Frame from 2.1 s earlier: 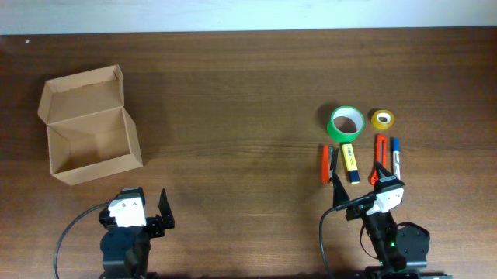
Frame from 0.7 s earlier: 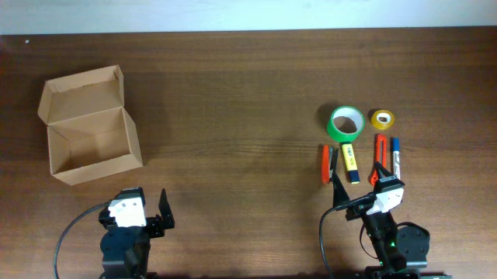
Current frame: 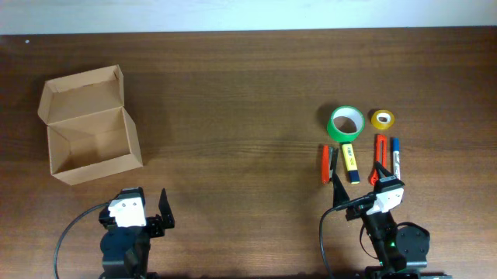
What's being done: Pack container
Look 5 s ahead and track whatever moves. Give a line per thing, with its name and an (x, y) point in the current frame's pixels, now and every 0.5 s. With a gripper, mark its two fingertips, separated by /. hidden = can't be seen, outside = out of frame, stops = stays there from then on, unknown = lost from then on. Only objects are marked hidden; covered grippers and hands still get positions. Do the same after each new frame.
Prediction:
open cardboard box: (90, 126) (90, 126) (90, 126) (90, 126) (90, 126) (90, 126) (91, 125) (112, 110) (162, 75) (210, 65) (232, 86)
robot's left gripper: (122, 197)/(163, 191) (117, 171)/(161, 168) (86, 78)/(140, 78) (95, 84)/(129, 84) (97, 109)/(129, 104) (115, 140)/(144, 135) (132, 136)/(133, 136) (148, 131)/(148, 130) (194, 67)/(194, 67) (263, 99)/(263, 99) (271, 107)/(271, 107)

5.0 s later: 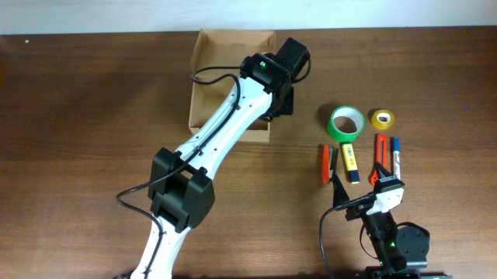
open cardboard box: (232, 86) (252, 98) (258, 101) (256, 108) stops
robot's left gripper: (271, 107)/(271, 107) (289, 120)/(290, 120) (298, 118)/(298, 118) (291, 128)/(294, 128) (290, 126)/(299, 126) (282, 109)/(301, 111) (236, 53)/(269, 55) (87, 30)/(130, 20) (48, 89)/(95, 75) (36, 119)/(80, 102) (36, 119)/(80, 102)
robot's right gripper: (336, 174)/(374, 163) (336, 174)/(374, 163) (336, 174)/(374, 163) (336, 174)/(374, 163) (336, 174)/(374, 163) (336, 174)/(374, 163) (336, 174)/(374, 163) (336, 173)/(374, 163) (338, 171)/(369, 168) (363, 143)/(407, 139) (348, 85)/(388, 85)

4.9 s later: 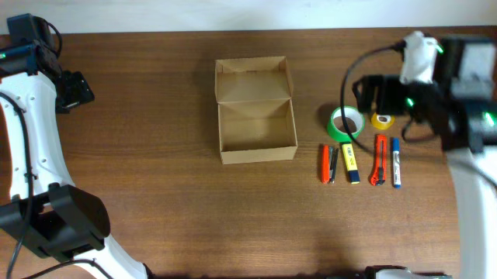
green tape roll: (346, 124) (346, 124) (346, 124) (346, 124) (347, 122) (324, 92) (292, 68) (237, 122) (241, 119) (242, 132) (236, 133)
robot's right gripper: (353, 86)/(397, 85) (355, 98)/(383, 104) (351, 118)/(376, 124) (352, 123)/(372, 127) (361, 125)/(362, 125) (387, 50)/(387, 50) (286, 64)/(286, 64) (246, 108)/(246, 108) (252, 105)/(252, 105) (253, 120)/(253, 120) (246, 123)/(246, 123)

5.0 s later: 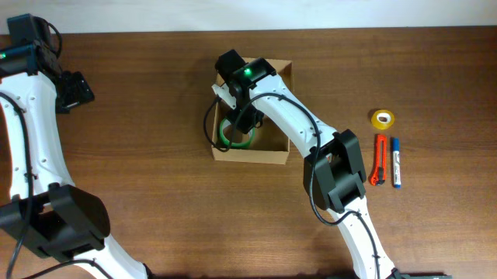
small yellow tape roll: (382, 119) (382, 119) (382, 119) hidden (382, 119) (382, 119) (382, 119) (384, 120) (387, 122) (390, 123) (392, 124)
robot's right gripper: (246, 123)/(246, 123) (242, 127)/(248, 120) (241, 123)/(250, 115) (290, 79)/(304, 69) (410, 103)/(440, 108) (379, 122)/(404, 128) (381, 115)/(404, 121) (381, 118)/(403, 123) (392, 122)/(410, 127) (396, 123)/(406, 126) (401, 124)/(401, 124)

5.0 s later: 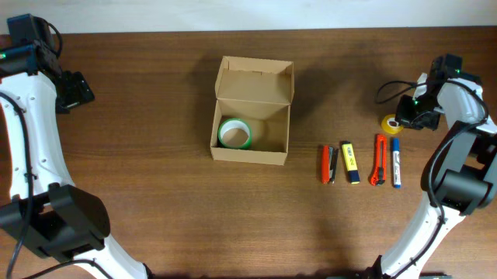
small yellow tape roll: (392, 124) (380, 81) (306, 63) (248, 92) (244, 119) (241, 124) (237, 131) (235, 134) stops
robot's right gripper: (401, 124)/(401, 124) (387, 79)/(387, 79) (302, 45)/(302, 44) (249, 96)/(249, 96) (248, 110)/(248, 110) (246, 117)/(246, 117) (241, 123)/(241, 123) (240, 127)/(240, 127) (234, 131)/(243, 124) (234, 110)/(243, 103) (355, 84)/(388, 76)

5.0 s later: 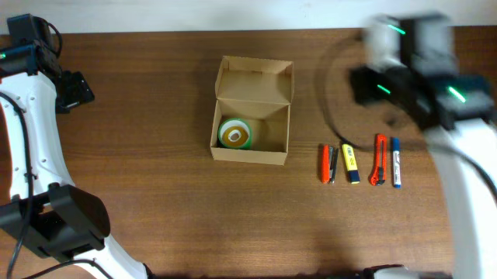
orange and black stapler: (329, 164) (329, 164) (329, 164) (329, 164) (329, 164) (328, 162) (325, 116) (323, 71) (303, 88) (283, 106) (271, 116)
robot's right gripper: (355, 84)/(388, 76) (330, 158)/(358, 159) (316, 161)/(338, 165) (317, 161)/(339, 165) (318, 168)/(340, 172) (326, 167)/(328, 168) (326, 95)/(329, 95) (316, 77)/(320, 76) (261, 104)/(265, 104) (257, 120)/(260, 120) (272, 122)/(275, 122)

